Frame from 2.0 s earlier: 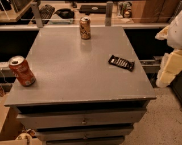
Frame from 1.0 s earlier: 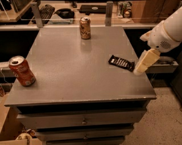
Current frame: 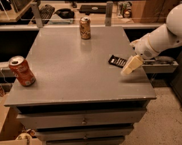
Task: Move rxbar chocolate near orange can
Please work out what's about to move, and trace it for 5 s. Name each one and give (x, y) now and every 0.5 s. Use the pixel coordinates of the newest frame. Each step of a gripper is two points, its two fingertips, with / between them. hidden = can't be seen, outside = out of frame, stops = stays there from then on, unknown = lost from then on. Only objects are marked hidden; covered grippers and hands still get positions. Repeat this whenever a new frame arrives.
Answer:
robot gripper: (123, 74)/(131, 44) (118, 74)/(126, 49) (115, 69)/(121, 54) (114, 63)/(115, 57) (113, 60)/(113, 57) (112, 60)/(112, 56) (112, 63)/(115, 54) (114, 66)/(121, 48) (116, 67)/(125, 46) (113, 69)/(124, 46) (110, 69)/(118, 51)

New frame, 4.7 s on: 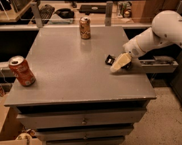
black rxbar chocolate bar: (118, 62) (118, 62) (118, 63) (118, 58) (118, 45) (119, 40) (115, 38) (106, 34) (103, 33) (103, 34) (102, 35)
robot gripper: (112, 70)/(123, 46) (109, 69)/(116, 53) (107, 67)/(112, 56) (107, 61)/(111, 52) (107, 47)/(111, 38) (108, 42)/(111, 33) (104, 40)/(108, 31) (96, 35)/(100, 27) (94, 34)/(98, 26) (94, 34)/(98, 27) (95, 35)/(101, 27)

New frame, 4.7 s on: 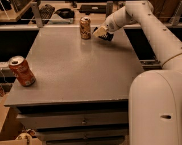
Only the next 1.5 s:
black rxbar chocolate bar: (103, 34) (102, 36) (101, 38) (100, 39)
robot gripper: (94, 35)/(98, 28) (96, 36)/(103, 26) (97, 37)/(108, 25) (98, 38)/(111, 24)

